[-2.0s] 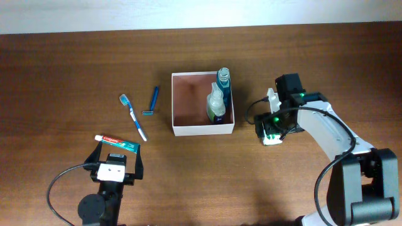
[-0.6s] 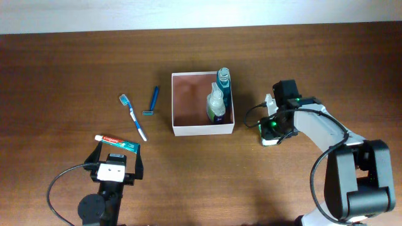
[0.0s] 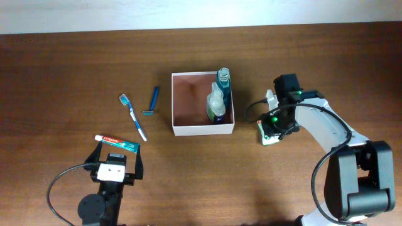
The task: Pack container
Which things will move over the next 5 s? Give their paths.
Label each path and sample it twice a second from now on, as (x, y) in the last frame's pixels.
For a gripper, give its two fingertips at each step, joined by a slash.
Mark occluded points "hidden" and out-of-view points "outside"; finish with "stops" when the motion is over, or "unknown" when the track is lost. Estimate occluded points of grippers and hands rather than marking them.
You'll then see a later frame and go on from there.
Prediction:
green and white soap box: (268, 132) (270, 132) (270, 132) (271, 132) (273, 131) (274, 130) (277, 130) (278, 123) (274, 109) (259, 92) (242, 79)
robot's right gripper: (267, 131)/(273, 131) (259, 131)/(286, 128) (259, 135)/(285, 132) (261, 135)/(288, 132) (266, 134)/(293, 131) (268, 134)/(294, 131) (275, 132)/(286, 131) (276, 134)/(286, 133) (269, 113)/(279, 113) (252, 94)/(262, 92) (236, 85)/(246, 82)

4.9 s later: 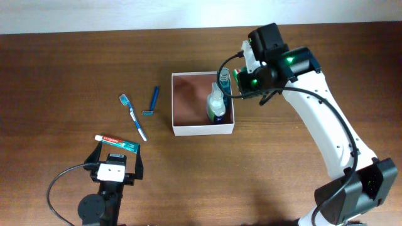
green and white soap box: (247, 82) (227, 70) (211, 77) (194, 84) (182, 95) (190, 117) (197, 117) stops
robot's left gripper: (103, 142)/(137, 146) (103, 142)/(137, 146) (103, 142)/(137, 146) (103, 142)/(137, 146) (103, 142)/(137, 146) (103, 142)/(137, 146) (103, 142)/(137, 146) (103, 142)/(137, 146) (103, 142)/(137, 146) (103, 142)/(137, 146) (97, 134)/(138, 141)
robot's right gripper: (241, 88)/(251, 85) (222, 77)/(232, 73) (190, 84)/(201, 79) (181, 91)/(191, 86) (179, 95)/(188, 90) (175, 96)/(200, 84) (251, 62)/(288, 59) (301, 59)/(339, 65) stops

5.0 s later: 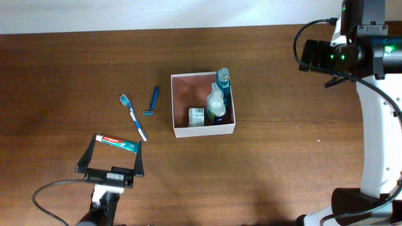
robot's left gripper: (97, 134)/(138, 141) (85, 155)/(133, 152) (82, 114)/(131, 120) (114, 76)/(148, 95) (123, 84)/(152, 102) (124, 86)/(153, 104) (108, 82)/(139, 90) (113, 81)/(143, 89) (133, 81)/(151, 87) (147, 83)/(163, 88) (146, 86)/(159, 89)

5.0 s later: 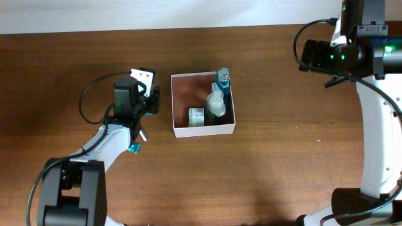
blue disposable razor: (152, 102) (152, 102) (152, 102) (152, 102) (152, 102) (152, 102) (151, 102) (150, 102) (151, 96) (153, 86) (164, 89)
robot's left gripper: (146, 86)/(159, 89) (148, 90)/(160, 92) (147, 84)/(159, 86) (149, 93)/(160, 94) (145, 94)/(167, 97) (148, 97)/(163, 99) (150, 96)/(162, 98) (153, 96)/(155, 96) (151, 95)/(153, 95) (149, 75)/(150, 75) (177, 82)/(179, 82)

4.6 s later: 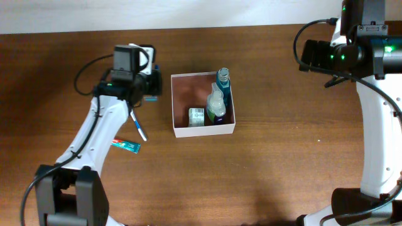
blue disposable razor: (154, 84) (166, 90) (179, 96) (187, 100) (189, 102) (191, 101) stops
robot's left gripper: (156, 77)/(157, 77) (180, 83)/(182, 83) (192, 90)/(193, 90) (188, 91)/(189, 90) (189, 95)/(191, 95) (191, 96)/(192, 96) (187, 95)/(195, 94) (152, 83)/(161, 80) (116, 87)/(124, 83) (123, 103)/(131, 99) (129, 113)/(136, 110)

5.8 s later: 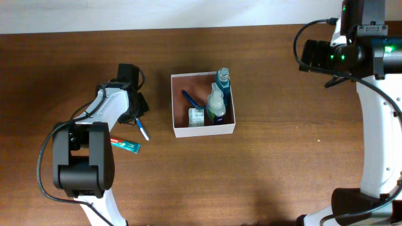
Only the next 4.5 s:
blue and white toothbrush: (135, 116) (135, 116) (138, 87) (169, 87) (190, 90) (192, 97) (192, 104) stops
robot's left gripper: (134, 115)/(136, 113) (135, 114)/(135, 114) (136, 81)/(137, 81) (174, 78)/(175, 77) (192, 85)/(193, 85) (192, 90)/(194, 90) (189, 91)/(198, 89) (172, 89)/(180, 87) (133, 96)/(138, 93) (108, 107)/(112, 103)

